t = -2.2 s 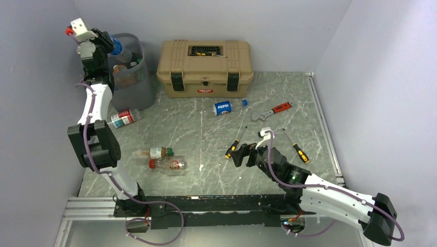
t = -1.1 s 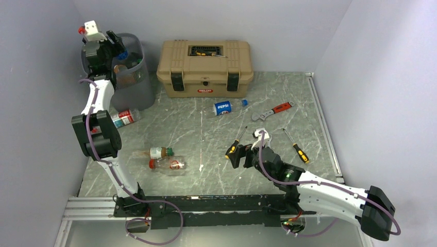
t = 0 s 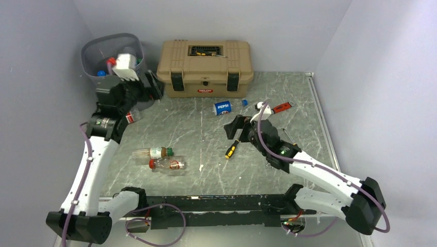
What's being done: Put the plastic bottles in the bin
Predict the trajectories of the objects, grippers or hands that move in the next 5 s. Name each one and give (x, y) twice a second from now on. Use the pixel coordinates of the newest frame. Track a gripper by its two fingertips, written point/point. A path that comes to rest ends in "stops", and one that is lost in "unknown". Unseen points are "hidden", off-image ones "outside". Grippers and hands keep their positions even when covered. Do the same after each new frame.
Pepsi bottle with blue cap: (225, 108) (225, 108) (225, 108) (225, 108) (226, 113) (227, 118) (226, 128) (222, 142) (208, 148) (200, 141) (200, 138)
robot's left gripper: (144, 82)/(164, 82) (156, 120)/(174, 118) (155, 119)/(172, 117) (155, 119)/(173, 117) (155, 120)/(173, 117) (155, 120)/(173, 117) (149, 118)/(167, 113) (191, 117)/(198, 123) (201, 128)/(205, 138) (202, 131)/(205, 140) (203, 134)/(204, 138)
robot's right gripper: (225, 126)/(243, 126) (243, 111)/(254, 122) (243, 100)/(252, 113) (242, 97)/(249, 109) (242, 98)/(246, 106) (244, 107)/(246, 111) (245, 100)/(249, 103) (224, 118)/(229, 115) (204, 125)/(209, 121) (201, 115)/(205, 111) (199, 118)/(208, 109)

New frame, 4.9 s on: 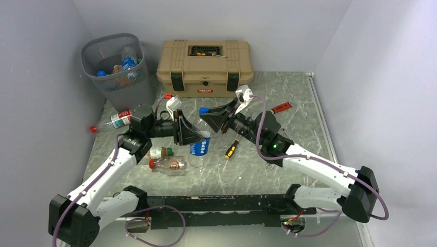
Pepsi bottle with blue cap: (200, 139) (199, 136) (164, 65) (127, 35) (107, 39) (102, 44) (105, 43) stops
robot's left gripper: (203, 134)/(204, 138) (201, 131)/(203, 136) (173, 66)/(181, 71) (90, 27)/(100, 24) (92, 31)/(99, 27) (96, 44)/(103, 39) (95, 47)/(113, 37) (86, 29)/(109, 19) (105, 70)/(127, 62) (127, 122)/(146, 113) (125, 127)/(145, 117)
robot's right gripper: (200, 115)/(205, 110) (216, 125)/(230, 111) (225, 134)/(239, 123) (231, 143)/(245, 132) (234, 151)/(247, 140) (234, 152)/(247, 141) (232, 152)/(246, 142) (232, 152)/(245, 142) (212, 152)/(224, 141) (180, 169)/(190, 151) (173, 170)/(179, 151)

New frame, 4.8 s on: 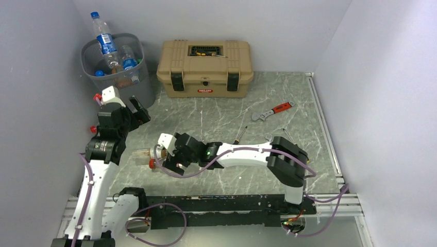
small clear bottle with red cap: (168, 164) (168, 164) (174, 169) (190, 146) (202, 135) (207, 132) (206, 133) (188, 101) (138, 53) (113, 42) (127, 54)
robot's left gripper: (126, 120)/(146, 110) (124, 126)/(144, 117) (124, 126)/(145, 117) (130, 119)/(149, 110) (183, 111)/(190, 113) (204, 122)/(209, 128) (205, 121)/(209, 124) (194, 97)/(200, 101) (127, 33)/(138, 32) (92, 29)/(102, 25) (116, 43)/(124, 41)
robot's right gripper: (172, 168)/(179, 149) (174, 174)/(178, 156) (181, 176)/(183, 164) (195, 160)/(202, 147) (204, 149)/(214, 141) (201, 144)/(212, 136) (199, 148)/(209, 139) (200, 146)/(216, 132) (219, 147)/(237, 135) (223, 155)/(239, 144) (224, 159)/(240, 148)

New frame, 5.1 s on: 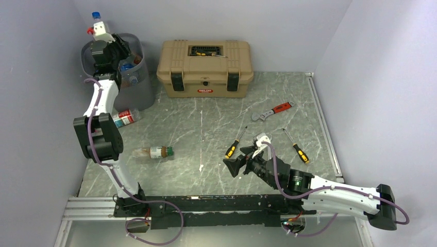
bottle with green cap: (154, 153) (154, 153) (154, 153) (154, 153) (154, 153) (154, 153) (154, 153) (164, 153) (183, 156) (201, 162) (203, 164)
robot's left gripper: (119, 45)/(127, 43) (114, 50)/(132, 45) (92, 23)/(115, 16) (108, 105)/(128, 94) (116, 118)/(138, 110) (114, 125)/(135, 115) (113, 125)/(134, 115) (114, 125)/(135, 115) (131, 123)/(151, 117) (171, 131)/(186, 131) (179, 137)/(194, 138)
robot's right gripper: (224, 159)/(240, 148) (224, 159)/(240, 148) (222, 157)/(239, 146) (196, 156)/(212, 141) (176, 168)/(186, 150) (159, 162)/(167, 143) (154, 164)/(160, 146) (161, 160)/(165, 149) (193, 166)/(198, 156) (204, 174)/(212, 162) (203, 173)/(216, 158)

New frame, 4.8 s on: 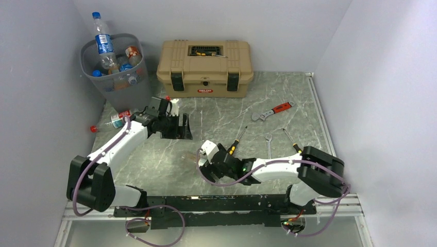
bottle with green cap: (203, 162) (203, 167) (205, 165) (208, 163) (209, 162) (210, 161) (208, 159) (206, 156) (208, 149) (217, 142) (223, 142)
robot's left gripper: (177, 138)/(192, 138) (179, 139)/(192, 139) (187, 151)/(193, 151) (188, 155)/(192, 154) (191, 159)/(195, 159) (196, 166)/(200, 166) (194, 166)/(198, 166) (174, 155)/(188, 154) (167, 132)/(187, 133) (172, 91)/(194, 99) (197, 111)/(208, 123)
robot's right gripper: (205, 174)/(217, 159) (202, 186)/(208, 177) (204, 183)/(208, 179) (204, 172)/(213, 167) (202, 170)/(218, 163) (201, 163)/(217, 160) (201, 164)/(217, 161) (198, 166)/(211, 161) (208, 167)/(218, 162) (214, 147)/(224, 140) (218, 150)/(227, 144)

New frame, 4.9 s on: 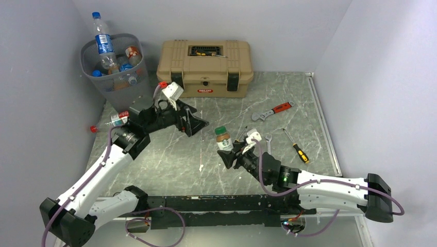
bottle with green cap: (224, 142) (217, 146) (211, 140) (206, 135) (203, 132) (187, 108) (146, 57) (123, 46) (122, 53) (125, 59) hidden
robot's left gripper: (197, 110)/(209, 122) (198, 112)/(207, 128) (204, 118)/(212, 134) (207, 120)/(213, 134) (209, 123)/(212, 130) (187, 106)/(195, 111) (129, 24)/(141, 23) (92, 24)/(103, 21) (108, 36)/(118, 36) (105, 39)/(128, 42) (99, 9)/(128, 9)
robot's right gripper: (219, 150)/(228, 144) (210, 154)/(219, 146) (204, 153)/(211, 144) (198, 145)/(206, 135) (194, 147)/(206, 133) (202, 140)/(219, 125) (218, 149)/(236, 137) (223, 155)/(240, 144) stops

